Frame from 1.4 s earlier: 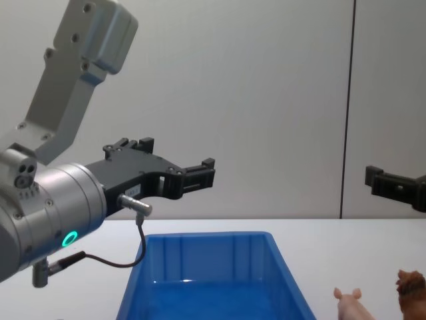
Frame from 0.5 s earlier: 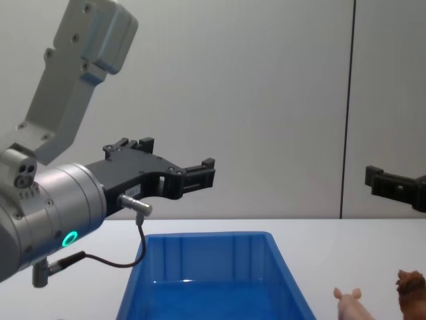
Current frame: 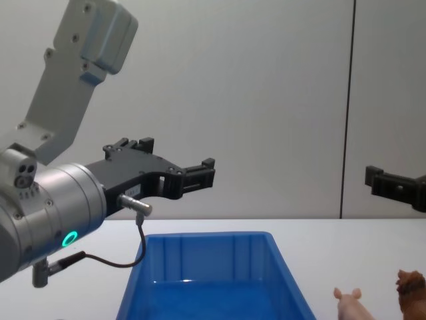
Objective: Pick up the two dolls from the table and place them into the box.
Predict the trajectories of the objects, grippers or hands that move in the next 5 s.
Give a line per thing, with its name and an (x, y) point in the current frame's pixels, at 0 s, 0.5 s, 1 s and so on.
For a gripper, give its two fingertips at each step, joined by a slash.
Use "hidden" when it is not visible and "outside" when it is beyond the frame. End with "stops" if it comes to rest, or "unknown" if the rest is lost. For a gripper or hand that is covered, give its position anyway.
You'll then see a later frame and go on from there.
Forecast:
brown toy lion: (419, 309) (419, 309) (419, 309) (419, 309) (419, 309) (419, 309) (419, 309) (414, 296) (398, 248) (338, 214) (260, 285)
robot's right gripper: (371, 171)/outside (371, 171)/outside (376, 187)/outside (385, 220)/outside (395, 255)/outside (403, 289)/outside (406, 314)/outside (416, 311)/outside (392, 252)/(412, 249) (332, 219)/(350, 216) (255, 227)/(278, 222)

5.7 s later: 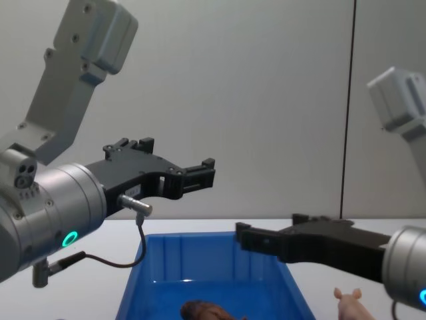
pink toy pig: (356, 314) (356, 314) (356, 314) (356, 314) (355, 314) (351, 311) (344, 275) (304, 235) (256, 257) (243, 319) (243, 319)
robot's right gripper: (245, 228)/(298, 217) (296, 231)/(354, 219) (329, 267)/(390, 257) (335, 310)/(396, 299) outside/(380, 317) outside (340, 282)/(364, 277) (296, 231)/(317, 227) (243, 224)/(270, 219) (235, 219)/(285, 211) (290, 210)/(346, 202)

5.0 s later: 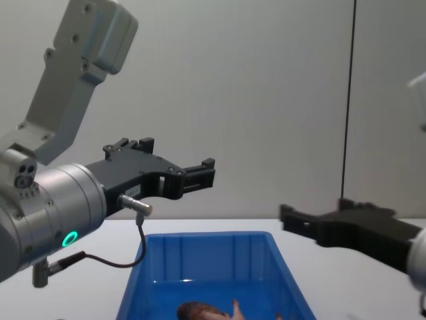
round blue toy: hidden hidden hidden hidden hidden hidden hidden hidden (57, 319) (73, 279) (113, 218)
robot's left gripper: (150, 144)/(208, 164) (146, 147)/(204, 167) (115, 167)/(174, 184) (67, 206)/(129, 219) (32, 252)/(97, 262) (31, 290)/(96, 298) (36, 313)/outside outside (58, 316)/(74, 317) (78, 255)/(89, 257) (118, 191)/(127, 192)
robot's right gripper: (290, 210)/(346, 202) (326, 210)/(385, 202) (338, 210)/(397, 202) (341, 210)/(401, 202) stops

